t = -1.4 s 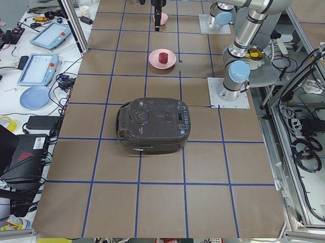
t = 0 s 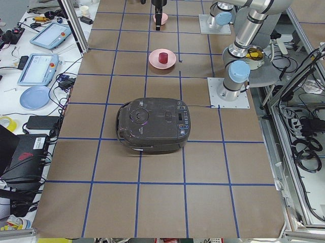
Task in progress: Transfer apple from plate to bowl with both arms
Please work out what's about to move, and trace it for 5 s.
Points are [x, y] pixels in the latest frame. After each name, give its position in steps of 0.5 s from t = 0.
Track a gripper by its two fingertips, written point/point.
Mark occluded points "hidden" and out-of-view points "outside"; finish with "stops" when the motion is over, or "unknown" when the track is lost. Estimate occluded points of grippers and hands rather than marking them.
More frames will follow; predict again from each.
red apple: [163, 58] [163, 58] [163, 58] [163, 58] [163, 58] [163, 58] [163, 58] [163, 58] [161, 56] [159, 51] [155, 39]
right gripper: [158, 30]/[158, 26] [158, 31]/[158, 27] [158, 31]/[158, 27] [158, 31]/[158, 27] [159, 36]/[159, 31] [160, 45]/[159, 40] [160, 54]/[160, 50] [163, 61]/[163, 56] [162, 59]/[162, 54] [159, 54]/[159, 50] [156, 43]/[155, 38]

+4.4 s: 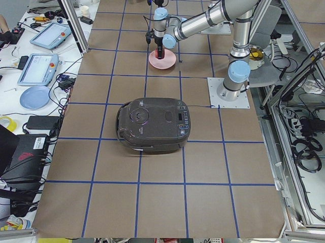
red apple: [160, 54] [156, 40] [155, 36] [155, 35] [156, 35] [157, 35] [157, 35] stops
small pink bowl: hidden hidden [159, 24] [161, 33] [160, 37] stops
right gripper: [160, 57]/[160, 52] [156, 45]/[156, 40] [157, 40]/[156, 36] [158, 39]/[158, 35] [160, 38]/[159, 34] [161, 38]/[160, 33] [162, 38]/[161, 33] [163, 38]/[162, 33] [161, 34]/[160, 30] [157, 28]/[157, 24] [159, 23]/[159, 19]
left gripper: [160, 18]/[160, 15] [159, 17]/[159, 15] [159, 20]/[159, 18] [161, 30]/[161, 28] [160, 34]/[160, 32] [159, 34]/[159, 31] [159, 32]/[159, 28] [159, 29]/[159, 26] [158, 26]/[158, 23] [158, 24]/[158, 21] outside

